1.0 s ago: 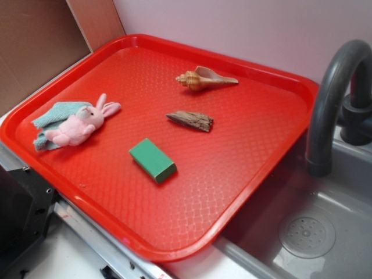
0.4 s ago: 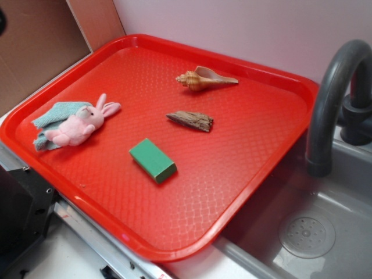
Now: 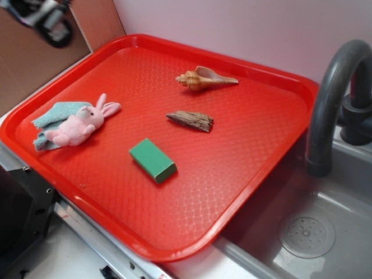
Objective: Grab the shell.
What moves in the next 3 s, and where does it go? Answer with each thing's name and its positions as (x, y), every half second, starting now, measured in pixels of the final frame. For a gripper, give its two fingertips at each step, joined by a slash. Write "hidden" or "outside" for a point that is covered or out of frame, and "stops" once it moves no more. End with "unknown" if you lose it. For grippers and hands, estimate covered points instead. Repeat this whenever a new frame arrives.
robot's right gripper: (48, 32)/(70, 45) (121, 50)/(143, 65) (164, 65)/(187, 81) (179, 74)/(203, 91) (185, 85)/(208, 103) (192, 88)/(211, 103) (182, 85)/(201, 96)

